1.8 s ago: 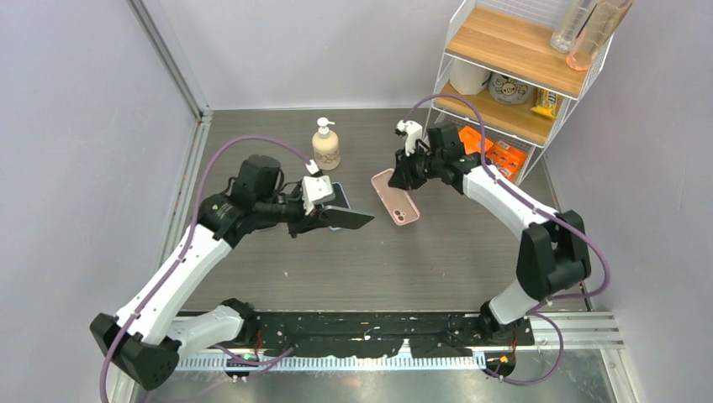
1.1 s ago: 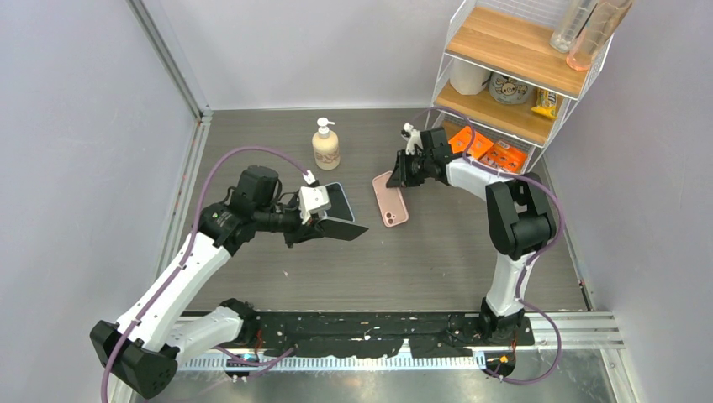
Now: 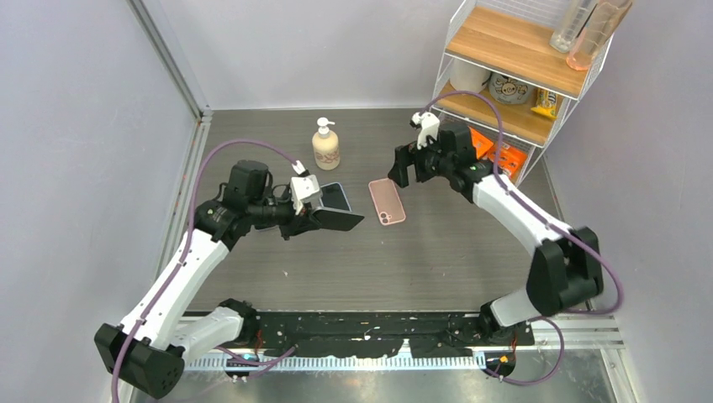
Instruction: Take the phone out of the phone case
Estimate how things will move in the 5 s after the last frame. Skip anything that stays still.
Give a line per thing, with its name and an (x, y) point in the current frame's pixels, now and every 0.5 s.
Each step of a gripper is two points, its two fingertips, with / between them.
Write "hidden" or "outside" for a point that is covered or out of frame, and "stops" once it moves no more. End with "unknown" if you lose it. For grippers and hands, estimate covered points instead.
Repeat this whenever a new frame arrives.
black phone: (336, 219) (351, 216) (365, 223) (379, 231) (387, 250) (395, 252) stops
robot's left gripper: (320, 222)/(321, 224) (333, 217)/(333, 220) (347, 227)/(347, 229) (344, 201)/(349, 230) (326, 186)/(338, 215) (323, 188)/(336, 218) stops
robot's right gripper: (390, 176)/(415, 164) (388, 223)/(397, 189) (371, 231)/(372, 208) (377, 232)/(377, 230) (390, 259)/(392, 259) (397, 255)/(399, 255) (397, 249)/(408, 249) (399, 229)/(418, 225) (438, 185)/(458, 174) (428, 184)/(455, 163) (419, 191)/(440, 166)

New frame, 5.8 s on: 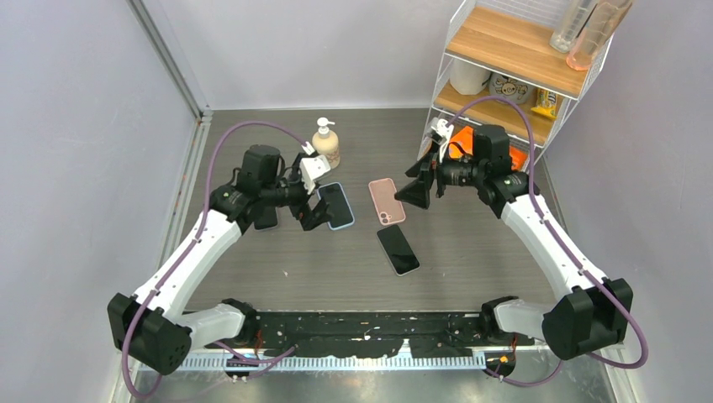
robot's left gripper: (320, 187)/(334, 216) (316, 187)/(331, 216) (299, 179)/(324, 201) (311, 181)/(341, 185) (318, 196)/(348, 194) (321, 203)/(350, 198) (324, 206)/(353, 201) (322, 210)/(351, 205) (323, 210)/(352, 206) (326, 214)/(351, 210) (324, 219)/(349, 216)
robot's right gripper: (396, 196)/(406, 173) (397, 197)/(410, 173) (400, 200)/(420, 175) (417, 194)/(441, 171) (420, 204)/(443, 181) (419, 212)/(441, 188) (418, 217)/(439, 194) (417, 222)/(437, 198) stops

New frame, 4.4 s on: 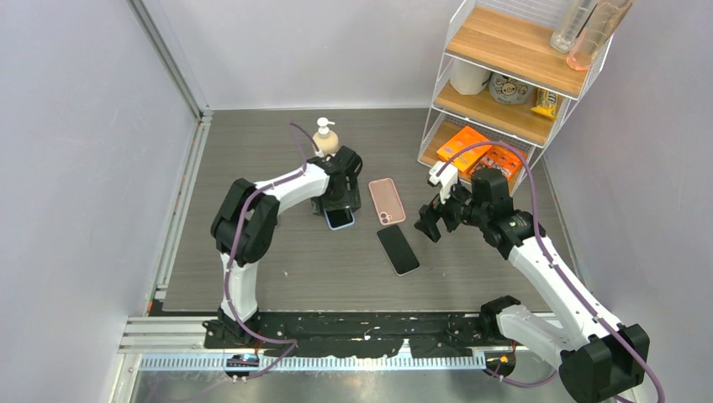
phone with light blue case: (335, 206) (336, 208) (334, 215) (334, 216) (334, 216) (334, 216) (335, 215) (340, 218) (348, 221) (350, 225) (353, 230)
robot's left gripper: (325, 214)/(352, 209) (326, 216)/(351, 211) (322, 225)/(347, 227) (320, 227)/(350, 229) (323, 226)/(354, 226) (320, 224)/(350, 222) (325, 222)/(348, 220) (326, 222)/(350, 225) (337, 224)/(359, 234) (339, 222)/(358, 236) (342, 215)/(360, 234)
robot's right gripper: (416, 225)/(435, 200) (416, 225)/(435, 201) (416, 226)/(435, 202) (417, 227)/(435, 202) (416, 228)/(435, 203) (415, 229)/(433, 204) (415, 231)/(433, 206) (415, 232)/(432, 206) (410, 218)/(428, 195) (401, 206)/(420, 189) (383, 207)/(396, 198)

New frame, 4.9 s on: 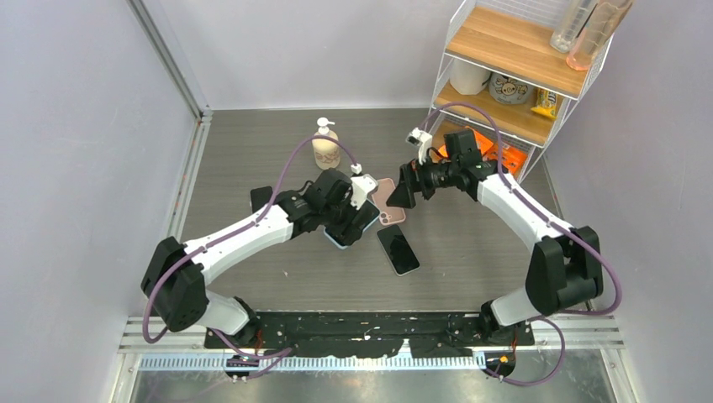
phone with light blue case: (352, 224) (355, 245) (350, 262) stops
robot's left gripper: (341, 216)/(359, 234) (347, 212)/(363, 230) (345, 221)/(357, 236) (337, 233)/(362, 250) (334, 244)/(364, 251) (330, 248)/(361, 250) (333, 251)/(364, 253) (338, 252)/(369, 255) (337, 254)/(368, 257) (339, 254)/(364, 258) (342, 248)/(366, 256)
robot's right gripper: (388, 203)/(403, 191) (379, 210)/(389, 205) (384, 213)/(394, 204) (399, 213)/(413, 199) (403, 220)/(417, 205) (403, 224)/(418, 210) stops

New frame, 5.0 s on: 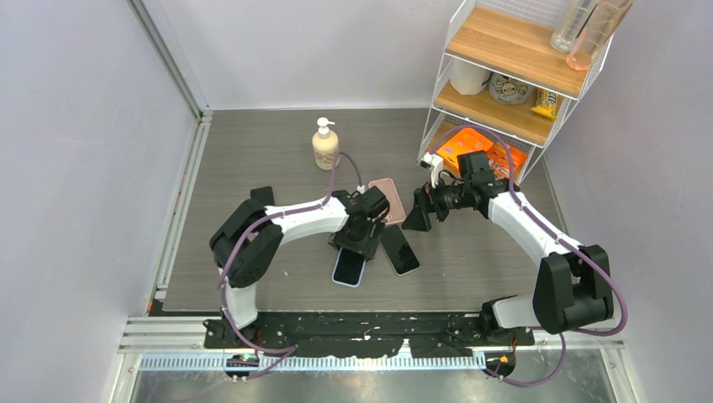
phone with light blue case: (352, 260) (350, 244) (353, 237) (357, 234) (360, 230) (366, 219) (376, 203) (382, 198) (382, 211) stops
robot's left gripper: (342, 249)/(366, 257) (341, 226)/(364, 239) (345, 218)/(365, 237) (350, 216)/(368, 238) (351, 214)/(369, 236) (353, 207)/(371, 229) (348, 197)/(367, 225) (354, 188)/(364, 220) (363, 199)/(367, 230) (371, 226)/(371, 228) (365, 227)/(366, 232)
robot's right gripper: (403, 226)/(416, 211) (403, 222)/(417, 207) (395, 199)/(408, 186) (373, 218)/(383, 205) (368, 224)/(370, 221) (373, 219)/(374, 217) (393, 203)/(395, 200) (401, 199)/(402, 195) (399, 212)/(399, 208) (398, 212)/(398, 208) (395, 208)/(400, 183)

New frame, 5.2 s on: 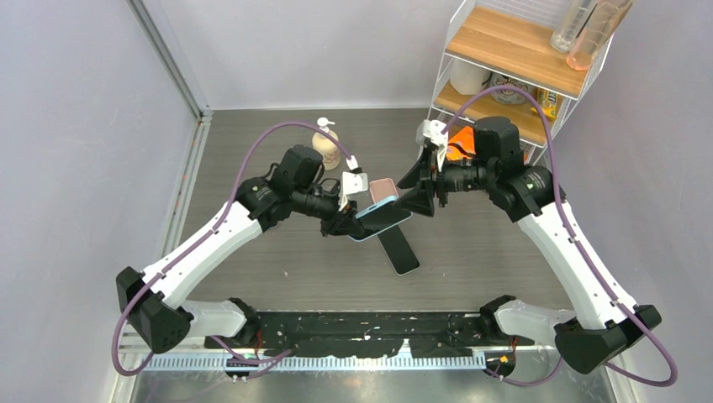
phone with light blue case: (380, 218) (379, 219) (372, 222) (368, 218) (367, 219) (372, 229) (361, 215) (364, 219) (366, 216) stops
robot's left gripper: (364, 228)/(364, 232) (363, 228)/(363, 232) (356, 229)/(357, 234) (347, 225)/(348, 230) (345, 224)/(345, 229) (350, 229)/(350, 234) (344, 223)/(345, 228) (348, 231)/(348, 235) (347, 229)/(348, 234) (352, 221)/(353, 226) (353, 223)/(353, 228)
robot's right gripper: (394, 205)/(398, 185) (389, 200)/(389, 197) (386, 206)/(386, 203) (383, 207)/(383, 205) (383, 206)/(382, 204) (391, 193)/(402, 178) (408, 202)/(418, 172) (398, 210)/(399, 195) (399, 216)/(401, 193) (397, 226)/(398, 204) (395, 224)/(395, 202)

